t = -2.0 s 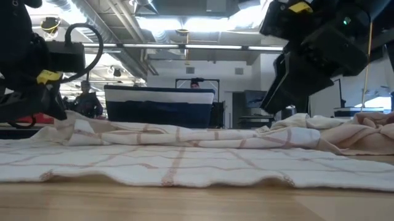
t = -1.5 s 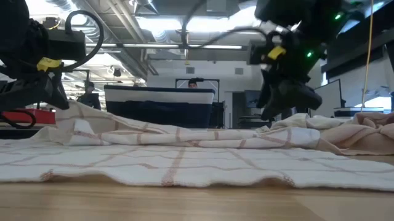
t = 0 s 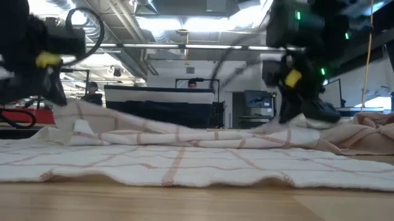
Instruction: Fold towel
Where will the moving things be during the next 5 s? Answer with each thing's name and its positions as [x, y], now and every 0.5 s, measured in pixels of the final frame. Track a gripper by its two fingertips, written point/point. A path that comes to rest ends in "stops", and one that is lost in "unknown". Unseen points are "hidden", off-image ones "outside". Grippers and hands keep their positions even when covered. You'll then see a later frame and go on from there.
white checked towel: [187, 152] [188, 126] [180, 108] [177, 107] [173, 105] [167, 105] [184, 123] [196, 143] [198, 146] [199, 160] [197, 173]
robot's left gripper: [64, 102]/[64, 102] [91, 26]/[91, 26] outside outside outside outside outside outside outside outside outside
robot's right gripper: [280, 121]/[280, 120] [264, 34]/[264, 34] [261, 9]/[261, 9] outside outside [300, 20]/[300, 20] [344, 66]/[343, 67] outside outside outside outside

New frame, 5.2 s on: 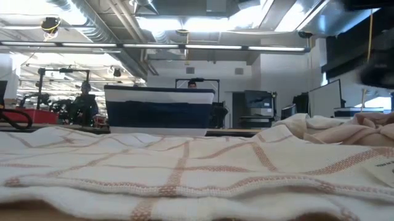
robot's left gripper: outside outside outside outside outside [48, 93]/[36, 97] outside outside outside outside outside
robot's right gripper: outside [311, 151]/[293, 143] [307, 139]/[292, 133] [281, 159]/[273, 148] [280, 149]/[271, 139] [281, 145]/[266, 139] [304, 129]/[271, 136] [355, 195]/[308, 184] [301, 129]/[267, 132] [284, 157]/[267, 149] [304, 164]/[285, 158]

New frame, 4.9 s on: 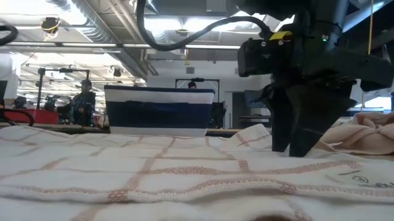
robot's right gripper: [307, 171]/[288, 164] [296, 112]/[277, 116] [316, 133]/[295, 132] [304, 126]/[285, 130] [312, 132]/[290, 133] [312, 162]/[290, 154] [323, 172]/[300, 162] [312, 142]/[291, 139] [316, 159]/[294, 152] [326, 148]/[302, 144] [313, 159]/[293, 153]

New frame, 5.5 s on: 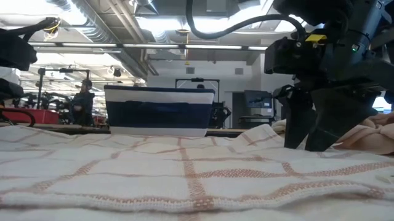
white checked towel: [195, 177] [194, 177] [192, 175] [191, 175] [191, 170] [192, 162] [192, 153] [187, 125] [184, 103] [189, 113] [194, 123]
robot's left gripper: outside outside outside outside outside outside outside [1, 73]/[1, 73] [47, 49]/[47, 49] [72, 41]/[72, 41] outside
robot's right gripper: [315, 164]/[294, 157] [315, 165]/[296, 158] [307, 162]/[306, 162] [309, 159]/[300, 155] [315, 148]/[290, 143] [322, 170]/[310, 165] [316, 152]/[315, 152] [313, 77]/[312, 77] [287, 48]/[287, 48] [283, 44]/[283, 44] [373, 117]/[372, 117]

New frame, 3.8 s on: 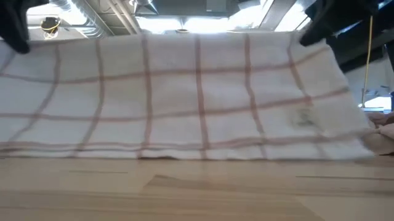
white checked towel: [182, 99] [187, 109] [192, 119] [195, 128] [197, 136] [200, 143] [200, 145] [200, 145] [199, 145] [198, 145] [212, 126]
robot's left gripper: [27, 52]/[27, 52] [79, 44]/[79, 44] outside outside outside [76, 85]/[61, 84] [214, 61]/[214, 56] [292, 113]/[305, 124] [295, 126]/[307, 136] [294, 150]/[295, 151] [289, 108]/[290, 109]
robot's right gripper: [300, 46]/[300, 46] [270, 53]/[270, 53] [341, 95]/[340, 95] outside/[382, 124] [364, 86]/[335, 87] outside/[363, 140] outside outside/[386, 146] outside/[378, 137] outside/[374, 149] [363, 158]/[342, 155]

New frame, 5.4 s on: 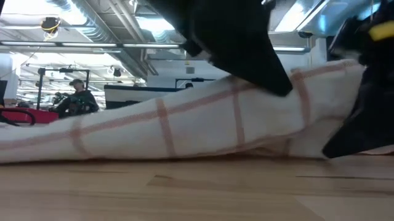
white checked towel: [211, 120] [215, 122] [203, 149] [200, 155] stops
robot's left gripper: [285, 88]/[285, 88] [288, 89]/[289, 90] [302, 84]/[321, 49] [81, 102]/[62, 112] [48, 134]/[36, 141] [45, 106]/[32, 105] outside outside [52, 39]/[39, 24] [181, 79]/[177, 73] [231, 125]/[231, 126]
robot's right gripper: [325, 154]/[320, 147] [315, 134]/[311, 124] [348, 125]/[337, 115] [302, 97]/[294, 94] [314, 157]/[304, 150] [316, 105]/[305, 105] [341, 106]/[313, 113] [365, 152]/[336, 146] [380, 97]/[375, 128] [340, 125]/[364, 157] [320, 146]/[348, 180]

